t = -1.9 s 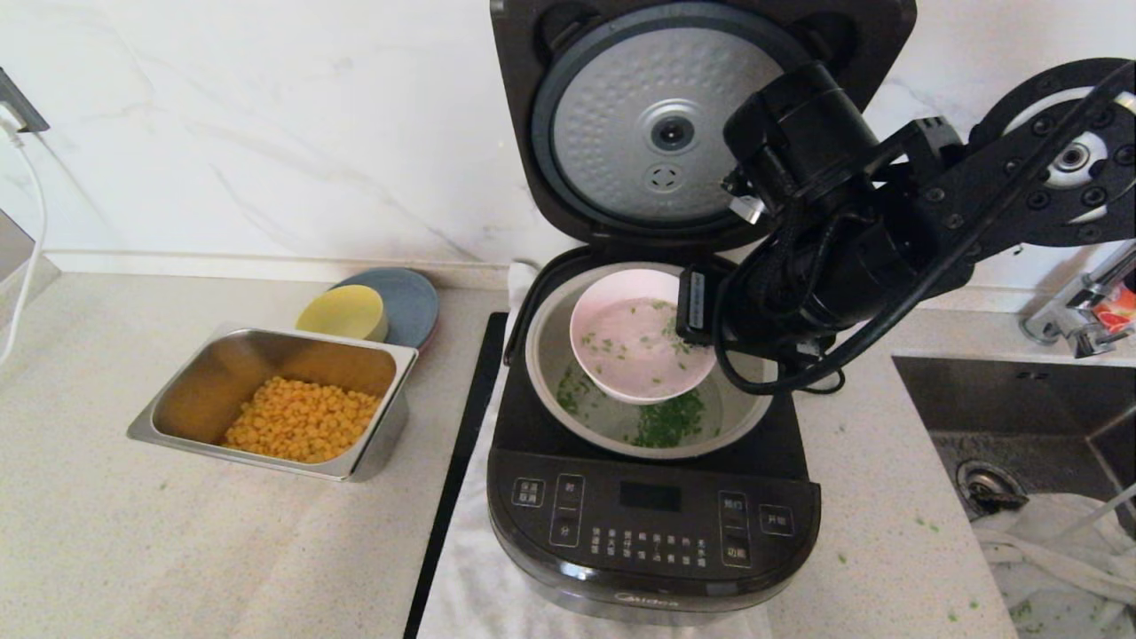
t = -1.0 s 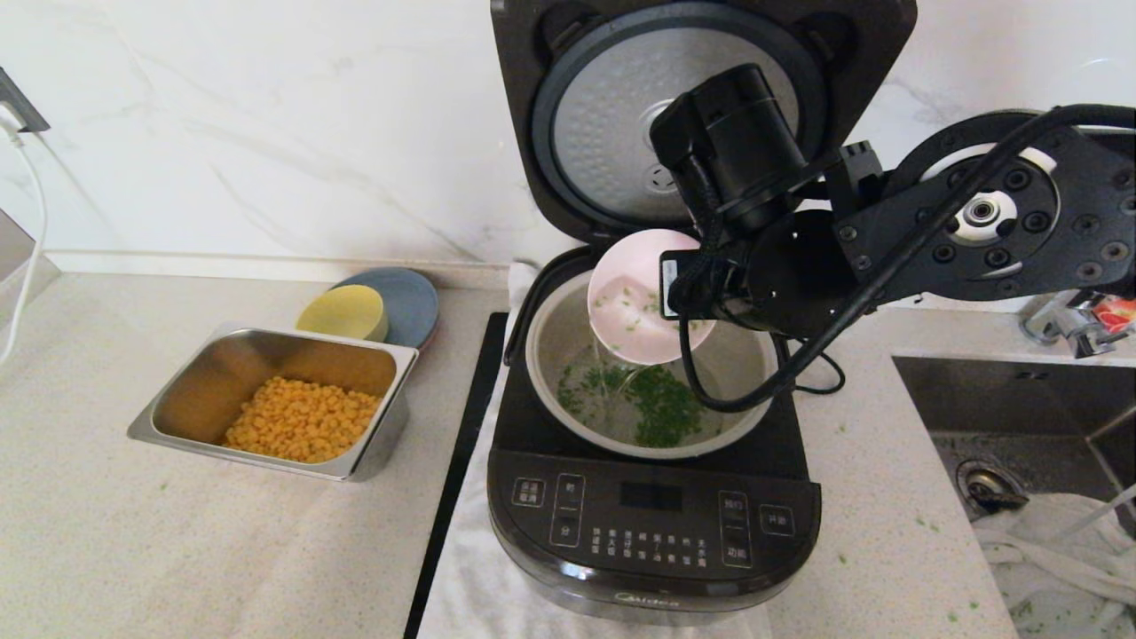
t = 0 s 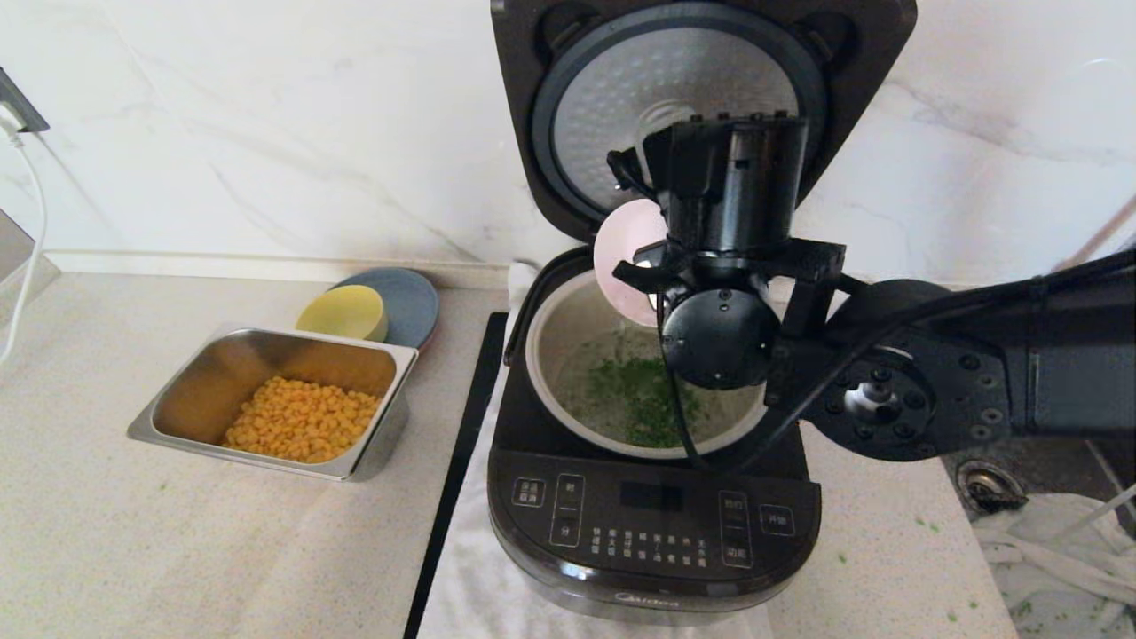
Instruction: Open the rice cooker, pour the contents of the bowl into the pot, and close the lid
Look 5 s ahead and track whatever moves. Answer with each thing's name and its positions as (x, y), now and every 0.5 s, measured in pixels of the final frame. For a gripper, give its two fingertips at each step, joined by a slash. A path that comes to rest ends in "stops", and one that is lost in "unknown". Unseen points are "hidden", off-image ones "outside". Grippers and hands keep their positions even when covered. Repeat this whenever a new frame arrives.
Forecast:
pink bowl: (653, 263) (644, 252) (635, 241) (631, 235) (627, 228) (623, 236) (618, 266) (618, 243) (615, 247) (601, 314) (613, 307)
black robot gripper: (651, 272)/(664, 275) (648, 263)/(660, 264) (644, 254)/(657, 254) (641, 248)/(654, 247) (638, 242)/(651, 241) (635, 250)/(647, 248) (628, 280)/(641, 279) (629, 258)/(641, 256) (628, 259)/(641, 256) (617, 324)/(629, 321) (630, 318)/(643, 314)

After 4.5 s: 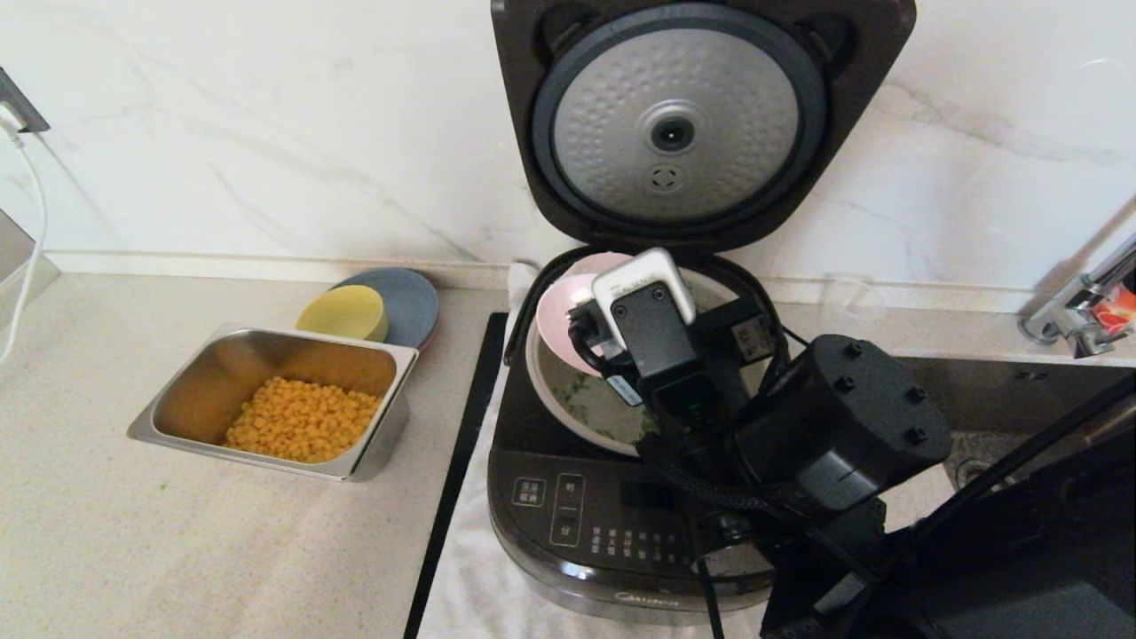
pink bowl: (600, 314) (612, 308) (624, 301) (666, 264) (733, 267) (820, 342) (929, 387) (1062, 447) hidden hidden hidden
black robot gripper: (616, 325)/(628, 321) (629, 318)/(642, 315) (643, 311)/(655, 308) (685, 274)/(698, 272) (755, 276)/(769, 274) (848, 347)/(862, 346) (963, 373)/(976, 377) outside outside outside outside

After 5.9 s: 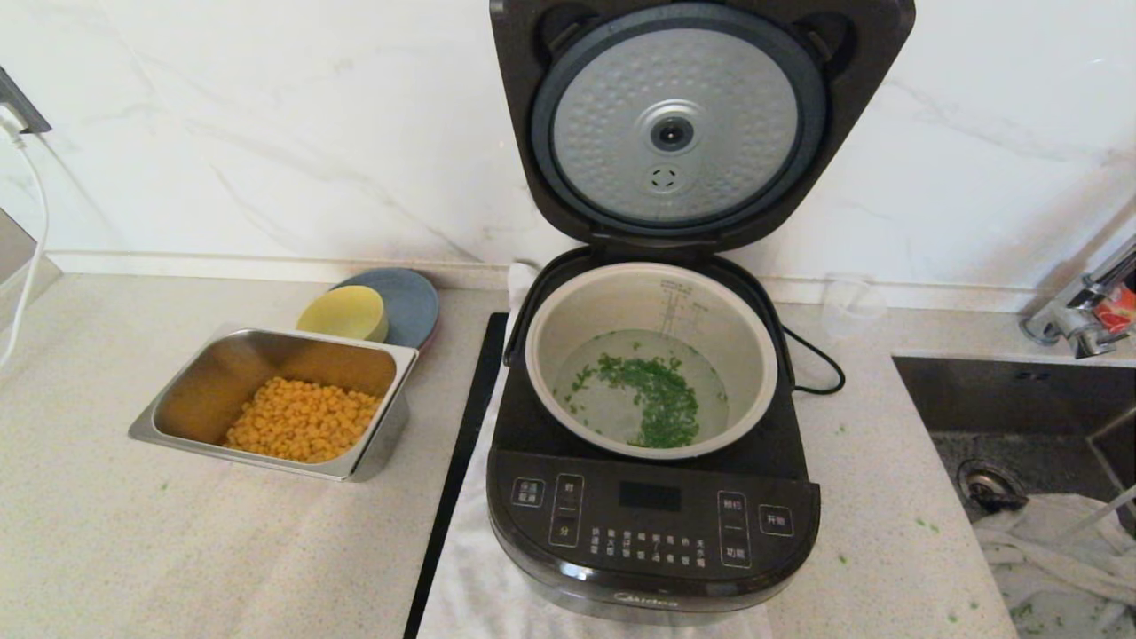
pink bowl: hidden hidden hidden hidden hidden hidden hidden (964, 299) (822, 274) (734, 276) (673, 276)
black robot gripper: outside outside outside outside outside outside outside (993, 306)/(1005, 318) (849, 275)/(859, 285) (759, 273)/(769, 282) (691, 274)/(703, 282)

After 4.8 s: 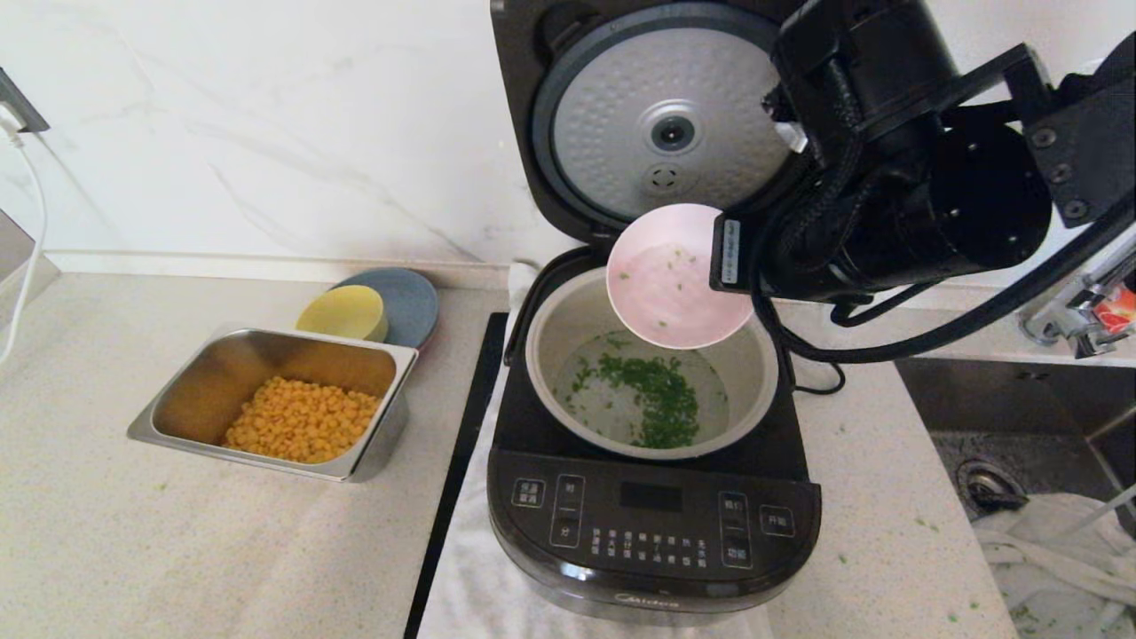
pink bowl: (682, 277) (665, 275) (659, 247) (644, 240) (639, 226) (635, 231) (644, 252) (688, 281) (803, 327) (918, 372) (1023, 468)
black robot gripper: (705, 272)/(715, 280) (674, 278)/(687, 285) (662, 254)/(674, 259) (644, 251)/(657, 255) (643, 239)/(656, 240) (641, 245)/(653, 245) (652, 265)/(664, 265) (698, 290)/(710, 292) (815, 325)/(828, 331) (932, 361)/(946, 370) (1040, 457)/(1053, 471)

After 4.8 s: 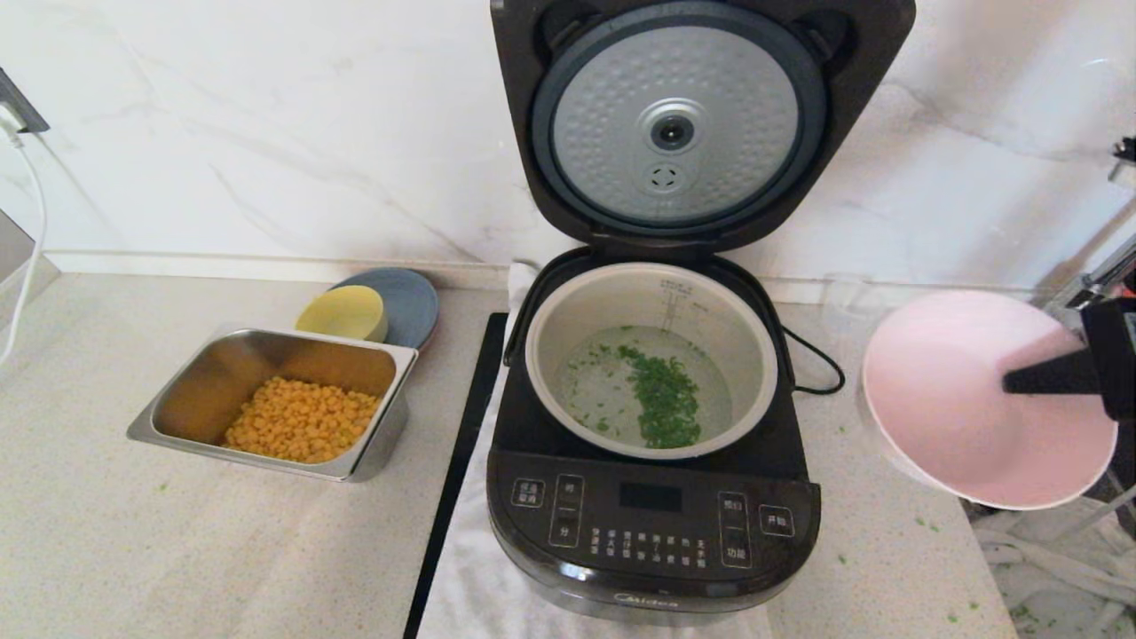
pink bowl: (987, 399) (1021, 538) (982, 591) (941, 590) (915, 571) (906, 563) stops
black robot gripper: (1003, 382)/(1017, 394) (1038, 535)/(1050, 548) (1001, 597)/(1012, 609) (961, 599)/(972, 610) (932, 578)/(943, 589) (911, 558)/(944, 581) (901, 537)/(954, 569) (900, 518)/(959, 550) outside outside outside

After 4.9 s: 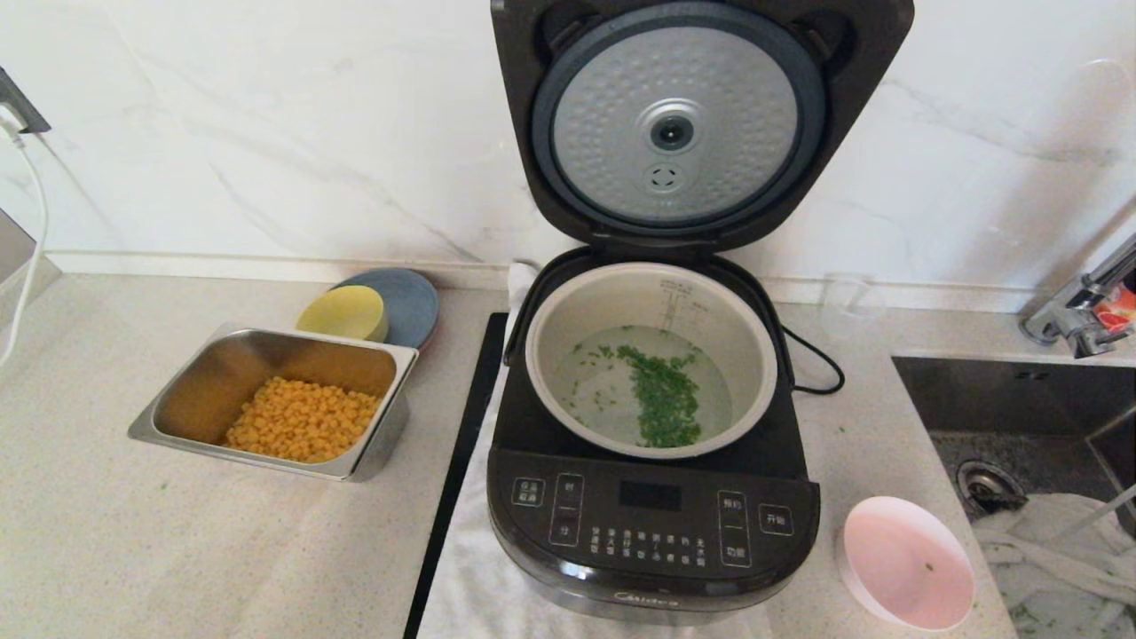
black robot gripper: outside outside outside (1117, 357)/(1130, 382) (1100, 346)/(1120, 363) (1089, 341)/(1113, 355) (1072, 339)/(1098, 351) (1058, 339)/(1085, 349) (1048, 339)/(1076, 349) (1039, 340)/(1068, 349) (1037, 344)/(1065, 353)

